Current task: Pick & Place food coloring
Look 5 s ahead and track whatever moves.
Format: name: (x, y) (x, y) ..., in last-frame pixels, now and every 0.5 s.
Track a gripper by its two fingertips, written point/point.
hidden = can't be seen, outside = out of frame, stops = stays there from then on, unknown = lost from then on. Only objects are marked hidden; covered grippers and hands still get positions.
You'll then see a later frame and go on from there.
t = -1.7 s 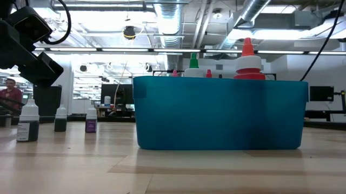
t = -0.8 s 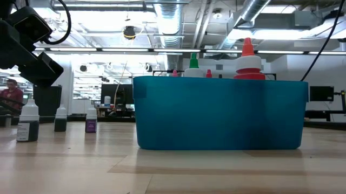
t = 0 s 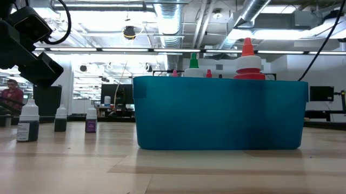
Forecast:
robot's right gripper: outside outside outside outside outside/(273, 5) (227, 17)/(227, 23) (223, 73)/(223, 77) (216, 93)/(216, 96) (215, 95)/(215, 98) (216, 114)/(217, 116) (214, 120)/(215, 122)

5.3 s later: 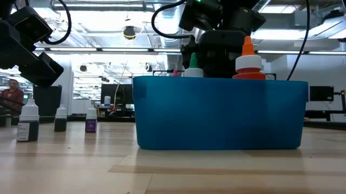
robot's left gripper: (54, 75)/(38, 65) (54, 76)/(38, 65) (54, 75)/(38, 65) (54, 75)/(38, 65) (53, 76)/(38, 64) (53, 76)/(39, 63) (52, 76)/(39, 63) (64, 77)/(54, 66) (66, 77)/(57, 67) (66, 79)/(58, 68) (65, 90)/(59, 82)
robot's right gripper: (214, 120)/(215, 122) (213, 120)/(214, 122) (212, 119)/(214, 123) (205, 70)/(206, 81) outside/(211, 16) outside outside outside/(257, 6) outside/(267, 10) (263, 9)/(263, 23) (262, 12)/(262, 26)

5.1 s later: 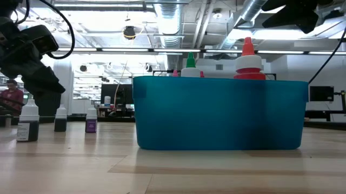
dark dropper bottle with white cap: (61, 119) (61, 119) (61, 119) (63, 119) (65, 119) (66, 119) (66, 119) (64, 118) (87, 70) (101, 41) hidden
robot's left gripper: (64, 91)/(58, 83) (55, 111)/(49, 105) (59, 121)/(53, 118) (63, 125)/(58, 122) (69, 130)/(65, 129) (75, 132)/(71, 132) (73, 133)/(70, 133) (75, 130)/(73, 129) (90, 106)/(88, 105) (128, 46)/(128, 43) (165, 65)/(165, 63)

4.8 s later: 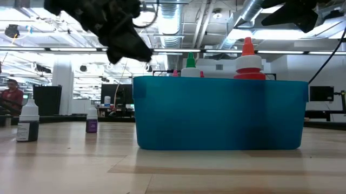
robot's left gripper: (150, 58)/(150, 56) (181, 80)/(182, 78) (170, 91)/(170, 90) (169, 94)/(170, 92) (167, 109)/(169, 108) (169, 109)/(171, 107) stops

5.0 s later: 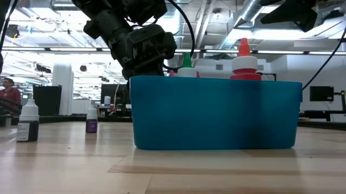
teal plastic bin: (215, 113) (208, 113) stops
robot's left gripper: (168, 110)/(171, 106) (167, 111)/(171, 105) (164, 91)/(166, 87) (143, 49)/(145, 44) (104, 30)/(107, 26) (70, 77)/(70, 77) (58, 101)/(62, 100) (26, 99)/(20, 93) (19, 93)/(7, 85) (20, 120)/(7, 118) (37, 130)/(26, 131)

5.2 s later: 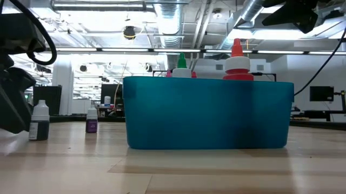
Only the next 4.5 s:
dark dropper bottle with white label: (40, 122) (44, 122) (47, 121) (49, 121) (49, 121) (49, 121) (51, 121) (43, 117) (56, 72) (85, 0)
robot's left gripper: (36, 130)/(25, 132) (47, 130)/(38, 132) (58, 128)/(51, 131) (62, 128)/(57, 130) (58, 131)/(53, 133) (59, 131)/(54, 132) (58, 131)/(57, 131) (54, 132)/(53, 132) (63, 90)/(61, 86) (90, 15)/(88, 9)

